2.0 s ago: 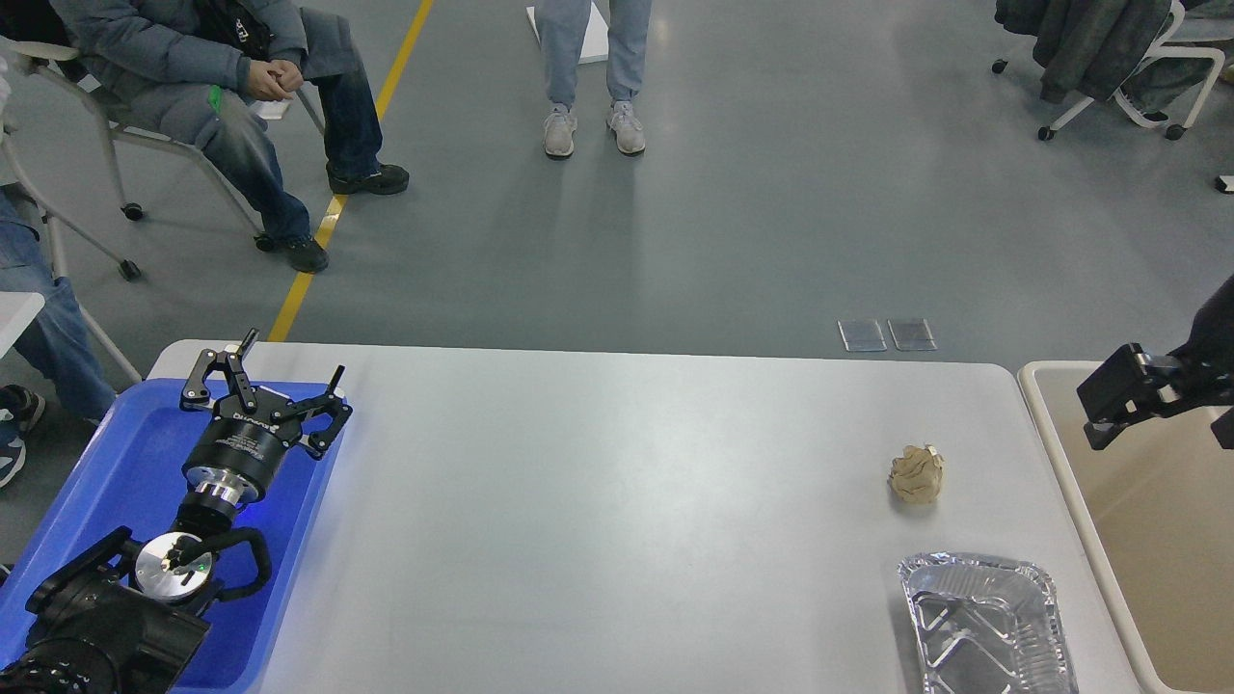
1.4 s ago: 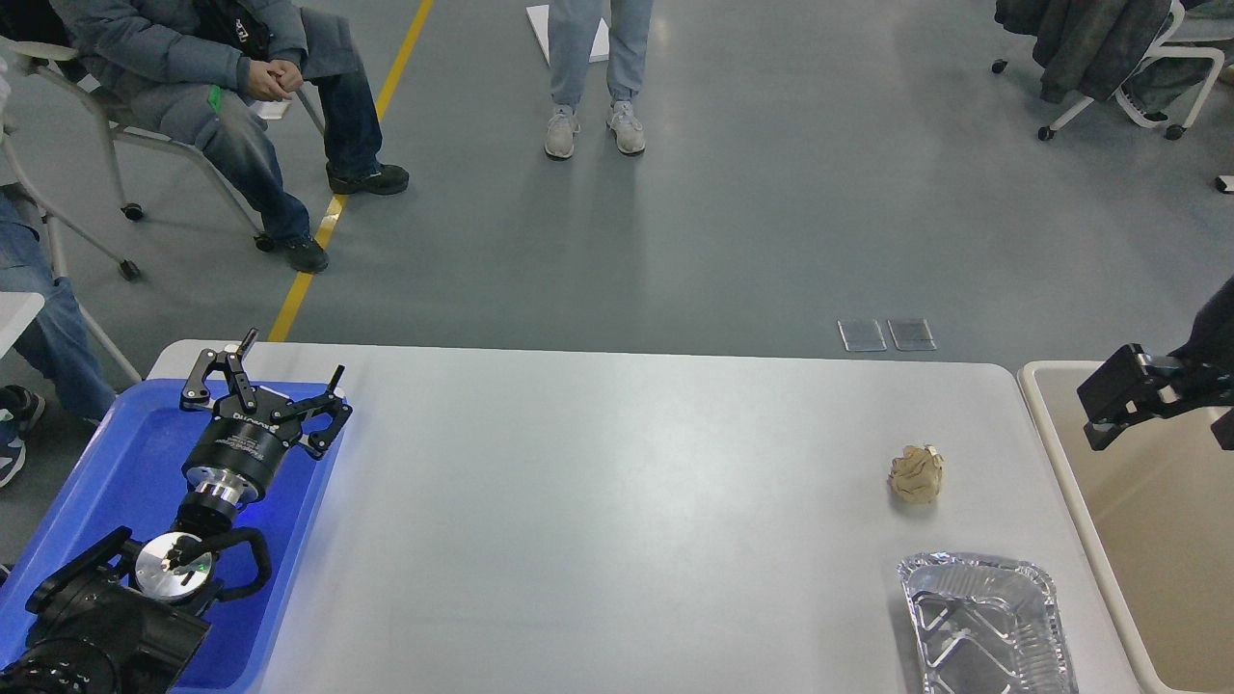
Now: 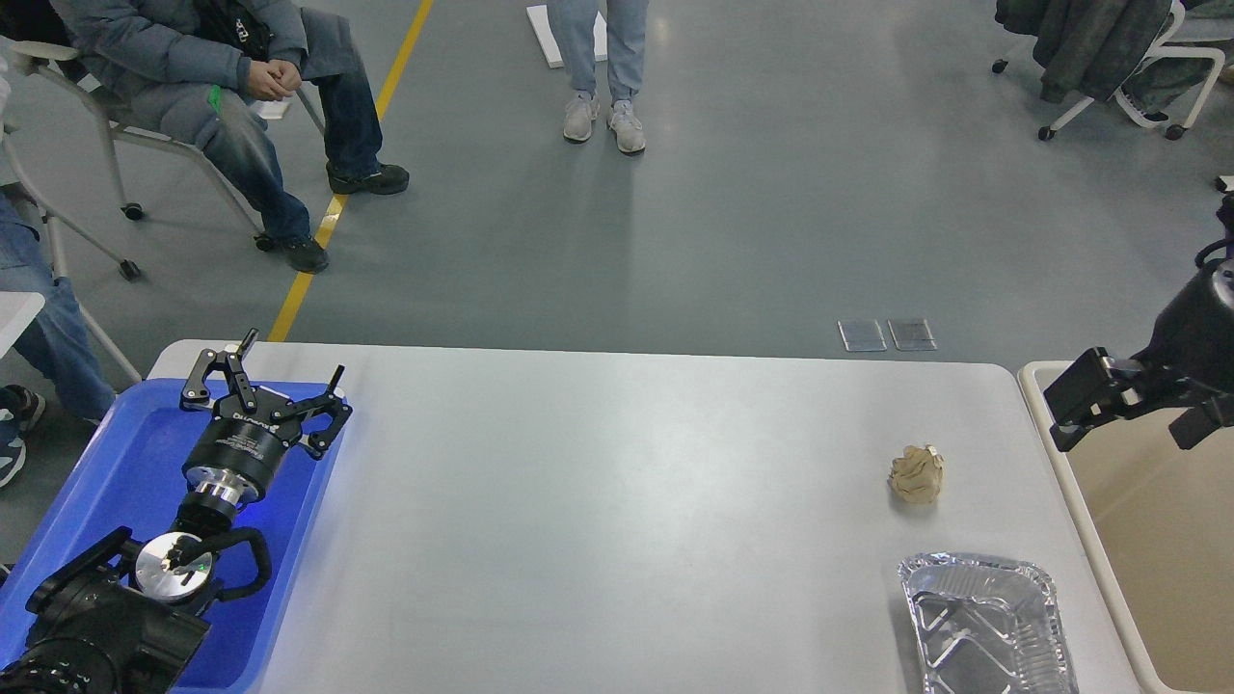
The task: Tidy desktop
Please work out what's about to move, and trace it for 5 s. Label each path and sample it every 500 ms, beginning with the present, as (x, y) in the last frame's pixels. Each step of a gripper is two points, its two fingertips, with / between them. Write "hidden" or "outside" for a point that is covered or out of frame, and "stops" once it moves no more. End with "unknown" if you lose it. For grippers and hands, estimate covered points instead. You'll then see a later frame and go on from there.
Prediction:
aluminum foil tray: (989, 642) (989, 642) (989, 642) (989, 642) (989, 642) (989, 642) (989, 642) (999, 645) (1031, 645) (1058, 621) (1075, 557)
robot's right gripper: (1037, 423)/(1142, 424) (1112, 463)/(1220, 469) (1156, 564)/outside (1103, 619)/(1197, 640) (1060, 651)/(1146, 673) (1028, 658)/(1109, 678) (1005, 664)/(1076, 679) (1039, 683)/(1039, 683) (1063, 683)/(1063, 683) (1094, 661)/(1094, 661) (1100, 577)/(1100, 577)

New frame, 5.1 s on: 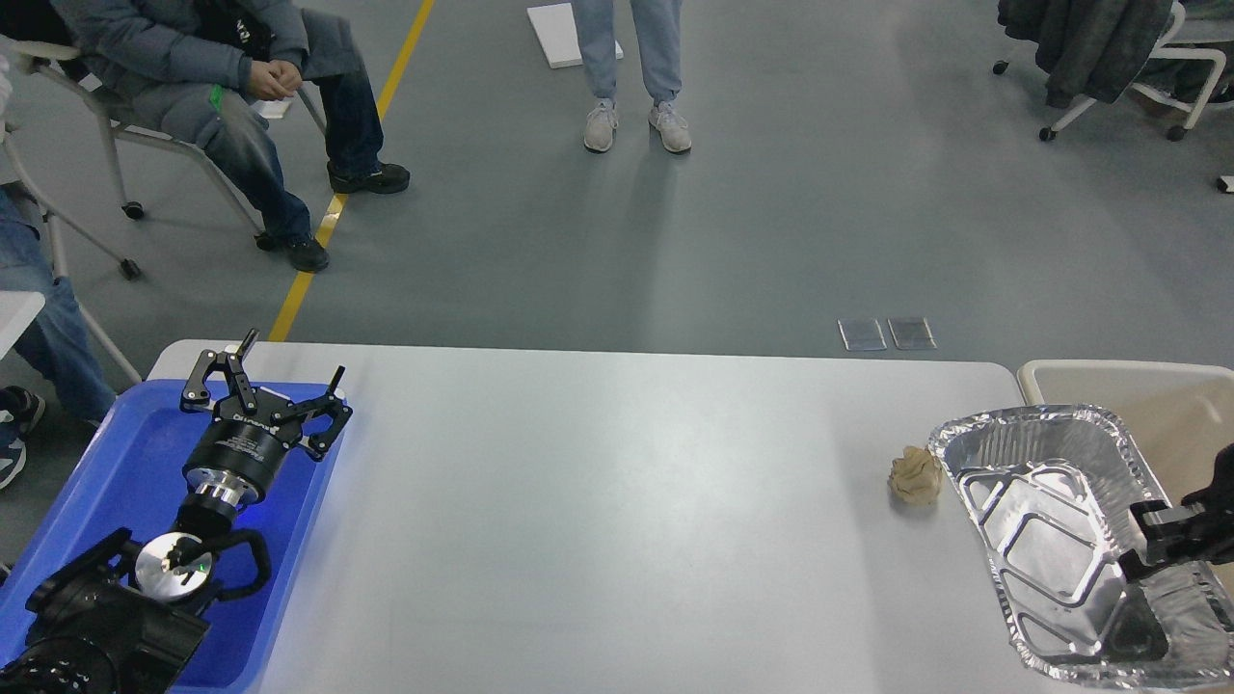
aluminum foil tray: (1078, 546) (1106, 451) (1150, 383) (1196, 317) (1230, 375) (1228, 430) (1226, 484) hidden hidden hidden hidden
robot's right gripper: (1102, 552)/(1102, 552) (1092, 392)/(1092, 392) (1092, 336)/(1092, 336) outside outside outside outside outside outside outside (1196, 220)/outside

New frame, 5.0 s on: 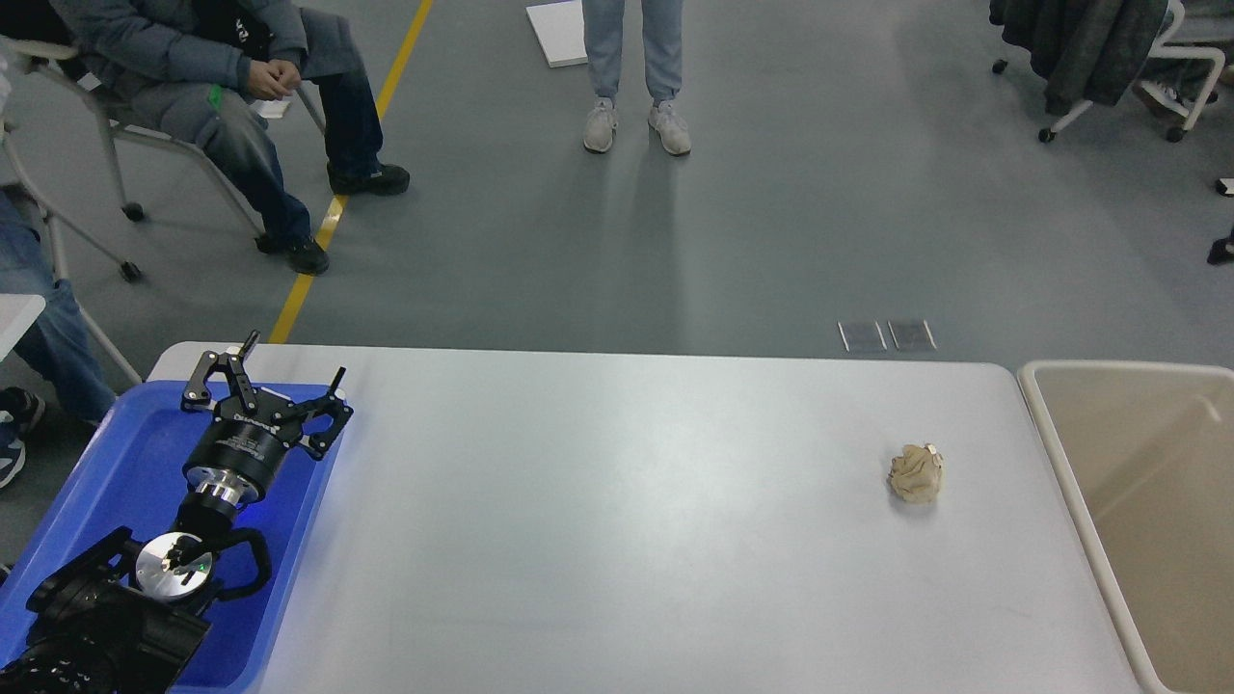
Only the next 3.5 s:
robot's right gripper: (1201, 224)/outside (1064, 226)/(1169, 232) (1015, 334)/(1120, 329) (1066, 354)/(1180, 351) (1077, 360)/(1192, 363) (1042, 345)/(1149, 352) (1042, 351)/(1148, 358) (1046, 358)/(1153, 365)

